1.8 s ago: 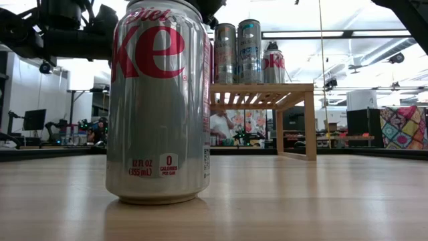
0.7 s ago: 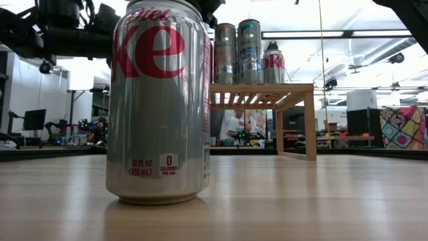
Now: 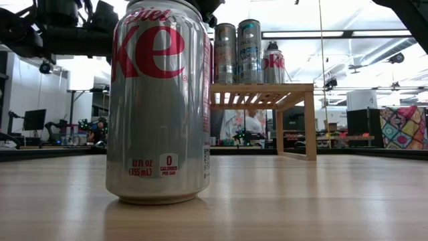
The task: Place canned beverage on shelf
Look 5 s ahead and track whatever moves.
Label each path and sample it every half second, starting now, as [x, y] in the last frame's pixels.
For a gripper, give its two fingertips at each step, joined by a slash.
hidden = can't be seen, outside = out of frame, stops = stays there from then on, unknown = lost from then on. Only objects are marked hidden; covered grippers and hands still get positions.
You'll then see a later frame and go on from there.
robot's left gripper: [154, 43]/[154, 43] [155, 49]/[155, 49] [148, 28]/[149, 28] [154, 8]/[154, 8] [163, 22]/[163, 22] [160, 27]/[160, 27] [160, 31]/[160, 31] stops
robot's right gripper: [176, 35]/[176, 35] [175, 35]/[176, 35] [178, 19]/[178, 19] outside outside [191, 1]/[192, 2] [177, 18]/[177, 18] [175, 27]/[175, 27] [172, 37]/[173, 37] stops

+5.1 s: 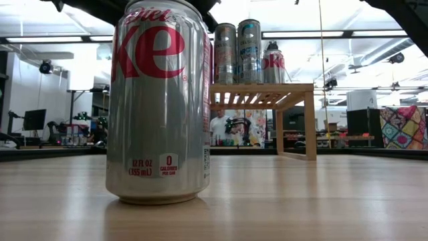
robot's left gripper: [158, 31]/[158, 31] [158, 33]/[158, 33] [157, 34]/[157, 34] [157, 35]/[157, 35] [157, 32]/[157, 32] [148, 37]/[148, 37] [154, 45]/[154, 45] [152, 46]/[152, 46] [152, 47]/[152, 47] [152, 46]/[152, 46] [141, 12]/[141, 12]
robot's right gripper: [171, 35]/[172, 35] [174, 30]/[174, 30] [176, 37]/[176, 37] [173, 37]/[174, 38] [172, 37]/[172, 37] [172, 37]/[173, 37] [172, 36]/[173, 37] [172, 36]/[172, 36] [176, 31]/[176, 31] [176, 28]/[176, 28] [188, 18]/[188, 18]

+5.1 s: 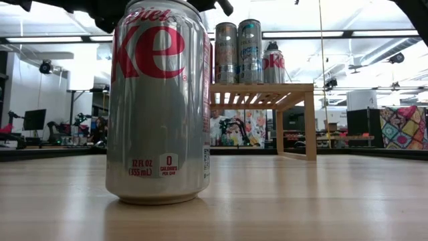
silver Diet Coke can: [158, 102] [158, 102] [158, 102] [158, 102] [158, 102] [158, 102] [158, 102] [160, 102] [164, 102] [176, 92] [195, 69]
robot's left gripper: [140, 9]/[140, 9] [144, 12]/[144, 12] outside outside [73, 6]/[73, 6] [80, 48]/[80, 48] [92, 52]/[92, 52] [100, 53]/[100, 53] [115, 57]/[115, 57] [121, 56]/[121, 56] [123, 65]/[123, 65]
robot's right gripper: [186, 16]/[186, 16] [180, 2]/[180, 2] outside outside outside [263, 23]/[263, 24] [244, 29]/[243, 34] [232, 35]/[237, 74] [212, 87]/[223, 108] [169, 82]/[193, 101] [168, 83]/[188, 96]

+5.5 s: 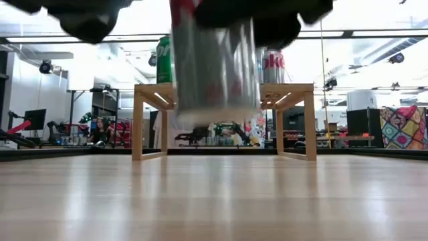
silver Diet Coke can: [214, 46] [253, 32] [286, 24] [290, 40] [287, 55] [284, 58] [281, 59] stops
robot's left gripper: [121, 7]/[121, 7] outside outside outside stops
robot's right gripper: [206, 21]/[211, 46] outside/[245, 1] [284, 2]/[281, 18] [285, 30]/[285, 41] [281, 49]/[283, 56] [279, 53]/[281, 59] [271, 58]/[275, 64] [273, 60]/[277, 66] [275, 51]/[279, 58] [281, 36]/[285, 46] [281, 2]/[284, 16]

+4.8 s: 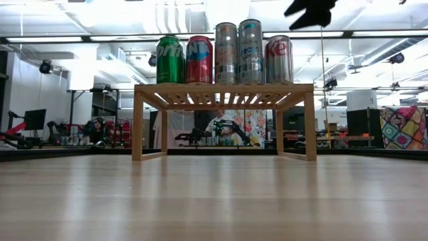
robot's left gripper: outside outside outside outside outside outside outside [99, 5]/[99, 5] [94, 18]/[94, 18] [97, 32]/[97, 32] [103, 49]/[103, 49]
robot's right gripper: [283, 18]/[287, 30] [282, 9]/[283, 14] [277, 33]/[277, 33] [282, 33]/[282, 33] [279, 17]/[279, 17] outside outside outside [340, 5]/[340, 5] [338, 30]/[338, 30] [333, 67]/[333, 67]

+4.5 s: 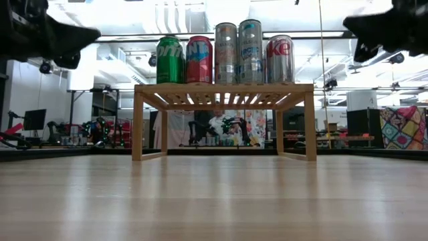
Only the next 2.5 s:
robot's left gripper: [97, 32]/[97, 32] [103, 49]/[103, 49] [106, 57]/[106, 57] stops
robot's right gripper: [338, 30]/[338, 30] [333, 67]/[333, 67] [331, 76]/[331, 76] stops

